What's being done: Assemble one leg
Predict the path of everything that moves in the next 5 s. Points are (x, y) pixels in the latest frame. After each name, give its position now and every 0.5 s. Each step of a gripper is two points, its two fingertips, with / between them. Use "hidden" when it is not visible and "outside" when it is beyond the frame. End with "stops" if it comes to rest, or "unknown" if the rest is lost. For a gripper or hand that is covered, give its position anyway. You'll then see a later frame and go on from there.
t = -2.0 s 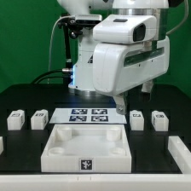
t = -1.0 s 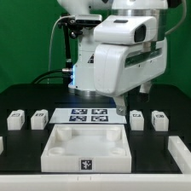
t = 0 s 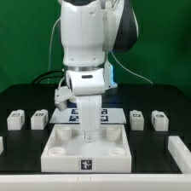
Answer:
white square tabletop: (87, 147) (89, 147) (94, 148) (99, 149) (123, 155) (135, 158) (137, 159) stops
gripper: (88, 139)/(85, 126) (86, 136)/(85, 131) (85, 134)/(85, 133) (86, 134)/(85, 133) (113, 140)/(113, 139) (127, 143)/(127, 142) (128, 147)/(126, 139) (128, 150)/(125, 136) (129, 148)/(126, 134) (142, 122)/(150, 112) (148, 118)/(169, 111)

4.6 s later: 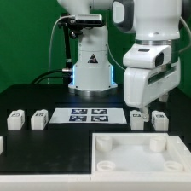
white table leg: (160, 121) (160, 121) (160, 121) (160, 121) (160, 121) (160, 121) (160, 121) (163, 120) (163, 120) (156, 93) (163, 89)
gripper: (147, 120)/(159, 111) (148, 117)/(172, 111) (153, 116)/(181, 113) (150, 113)/(177, 112) (149, 115)/(176, 114) (152, 119)/(178, 119) (152, 121)/(177, 122) (159, 121)/(170, 122) (159, 121)/(170, 121) (150, 96)/(163, 95) (158, 87)/(171, 86)

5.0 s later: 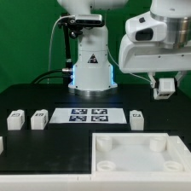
white table leg: (163, 89) (161, 84) (160, 79) (162, 89) (169, 107) (175, 125) (176, 135) (175, 142) (175, 145) stops
gripper: (158, 87)/(171, 86) (154, 69)/(170, 67) (153, 61)/(169, 59) (157, 83)/(176, 81) (162, 88)/(180, 86) (166, 114)/(183, 113) (165, 130)/(183, 128) (165, 135)/(183, 133) (166, 138)/(183, 136) (156, 140)/outside (155, 140)/outside

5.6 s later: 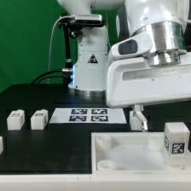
gripper: (153, 131)/outside (154, 133)/outside (152, 140)/outside (163, 138)/(182, 137) (163, 135)/(177, 140) (168, 133)/(175, 141) (156, 131)/outside (153, 138)/outside (162, 137)/(185, 137) (170, 135)/(186, 140) (178, 135)/(186, 143)

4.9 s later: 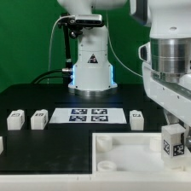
gripper: (177, 135)/(186, 143) (180, 134)/(188, 144) (168, 131)/outside (162, 138)/outside (159, 141)/outside (170, 140)/(188, 143) (175, 140)/(185, 147) (175, 140)/(184, 149) (165, 141)/outside (156, 142)/outside (164, 145)/(189, 146)

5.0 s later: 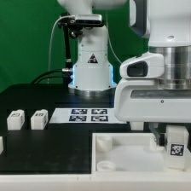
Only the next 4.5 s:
gripper: (164, 145)/(189, 146) (171, 144)/(186, 149) (177, 145)/(184, 153) (168, 138)/outside (160, 141)/outside (164, 144)/outside (169, 144)/(187, 146) (174, 142)/(182, 150) (179, 143)/(182, 151) (170, 141)/outside

